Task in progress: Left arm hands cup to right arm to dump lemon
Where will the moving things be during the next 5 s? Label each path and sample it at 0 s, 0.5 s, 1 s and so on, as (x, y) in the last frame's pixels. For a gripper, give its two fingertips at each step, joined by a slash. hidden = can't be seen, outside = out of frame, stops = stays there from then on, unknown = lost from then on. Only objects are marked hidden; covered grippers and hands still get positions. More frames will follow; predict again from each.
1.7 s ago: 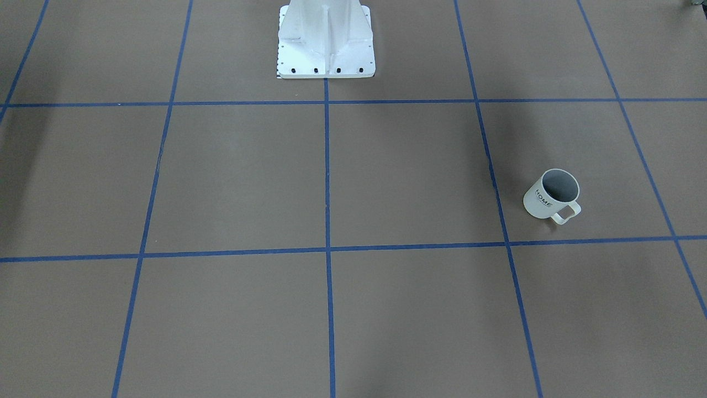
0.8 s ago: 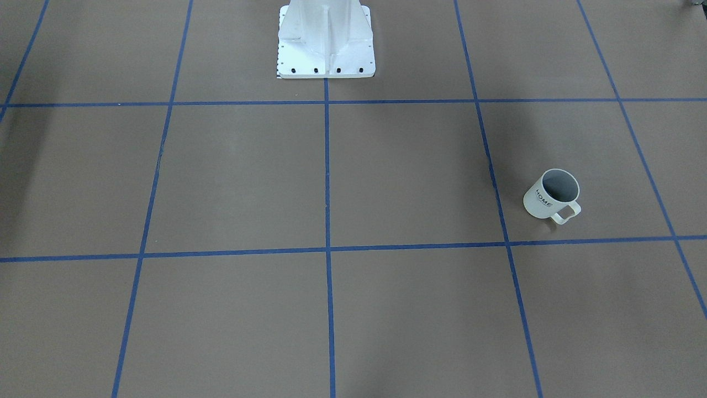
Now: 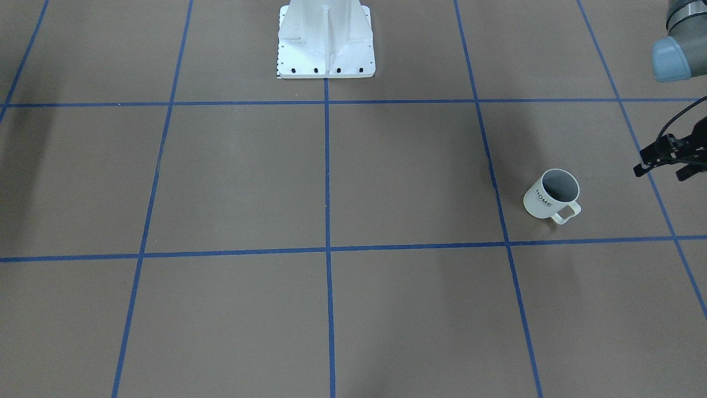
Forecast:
white mug: (551, 196) (551, 196) (551, 196) (551, 196) (554, 195) (561, 195) (550, 195) (521, 196) (484, 198) (429, 202) (388, 208)
yellow-green lemon: hidden hidden hidden hidden hidden hidden hidden hidden (471, 199) (422, 203) (382, 209)
robot's left gripper: (677, 178)/(637, 174) (618, 181)/(582, 182) (598, 186)/(562, 187) (579, 185)/(548, 185) (577, 189)/(571, 189) (587, 189)/(586, 189) (574, 184)/(573, 184) (552, 186)/(550, 187) (506, 186)/(505, 186) (452, 186)/(450, 186) (406, 191)/(404, 192)
robot's right gripper: outside outside outside outside outside outside outside outside (35, 234)/outside (157, 207)/(110, 246) (246, 164)/(204, 198)

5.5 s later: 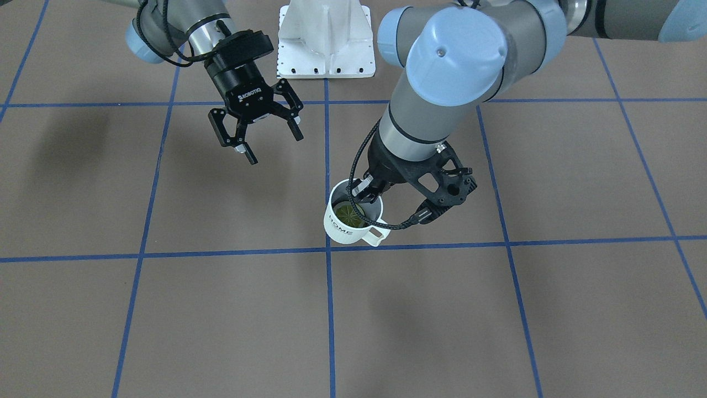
white mug: (353, 213) (339, 217) (328, 201) (320, 187) (312, 173) (304, 160) (296, 150) (293, 142) stops
yellow-green lemon: (349, 216) (334, 220) (323, 204) (314, 189) (307, 175) (299, 161) (291, 151) (288, 144) stops
robot's left gripper: (371, 197)/(370, 198) (357, 205)/(356, 206) (347, 188)/(346, 189) (342, 172)/(340, 173) (334, 161)/(332, 162) (323, 148)/(322, 149) (316, 138)/(314, 139) (311, 128)/(309, 129) stops
robot's right gripper: (300, 141)/(258, 163) (317, 131)/(277, 152) (317, 131)/(278, 152) (314, 134)/(274, 155) (313, 135)/(272, 156) (312, 137)/(270, 158) (309, 141)/(267, 162) (309, 142)/(267, 162) (309, 142)/(267, 163) (310, 141)/(268, 162) (311, 142)/(273, 161)

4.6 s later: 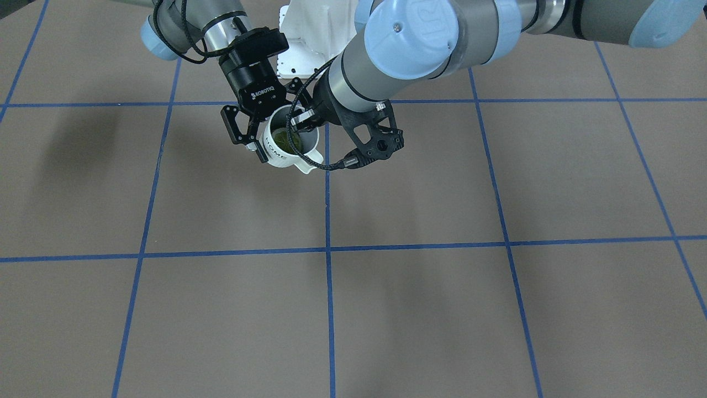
white mug: (292, 138) (291, 139) (242, 158) (160, 189) (78, 220) hidden hidden hidden hidden hidden hidden
yellow-green lemon: (286, 140) (286, 141) (241, 160) (164, 190) (87, 221) hidden hidden hidden hidden hidden hidden
robot's left gripper: (309, 125)/(307, 126) (313, 123)/(303, 127) (329, 113)/(288, 127) (358, 128)/(314, 146) (377, 139)/(335, 158) (382, 141)/(340, 162) (386, 143)/(344, 164) (396, 148)/(354, 170) (401, 150)/(360, 173) (404, 152)/(363, 174) (408, 153)/(366, 176)
robot's right gripper: (310, 141)/(268, 162) (310, 143)/(273, 162) (309, 144)/(271, 163) (272, 176)/(227, 193) (133, 233)/(71, 241) outside outside outside outside outside outside

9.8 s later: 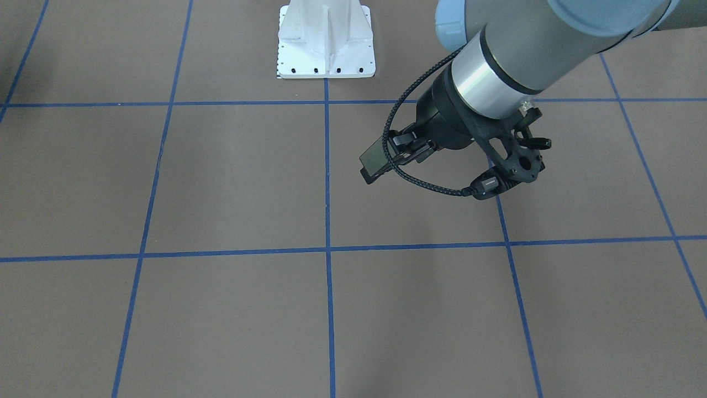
robot's left gripper: (413, 159)/(367, 177) (412, 159)/(365, 177) (412, 160)/(366, 178) (413, 160)/(368, 179) (413, 160)/(367, 178) (415, 162)/(369, 180) (429, 168)/(382, 184) (445, 180)/(397, 193) (451, 186)/(402, 198) stops
robot's right gripper: outside outside outside outside outside outside outside outside (73, 266)/outside (181, 235)/(120, 251) (259, 181)/(212, 189)

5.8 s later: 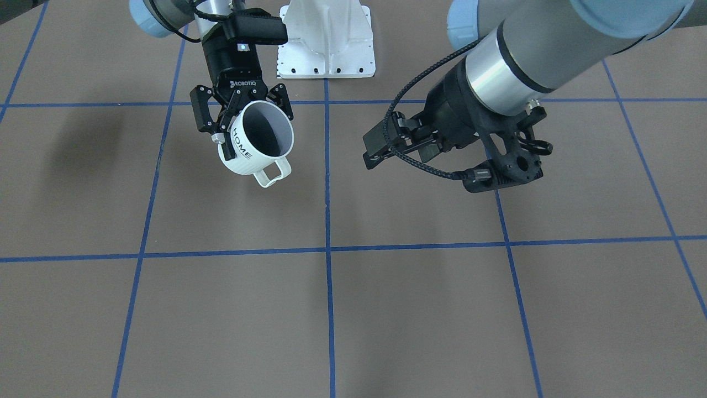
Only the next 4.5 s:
robot's left gripper: (419, 159)/(369, 164) (382, 140)/(331, 139) (354, 130)/(303, 124) (332, 140)/(283, 134) (318, 140)/(281, 135) (308, 137)/(281, 133) (304, 137)/(284, 134) (303, 136)/(286, 134) (301, 137)/(290, 135) (297, 136)/(294, 136)

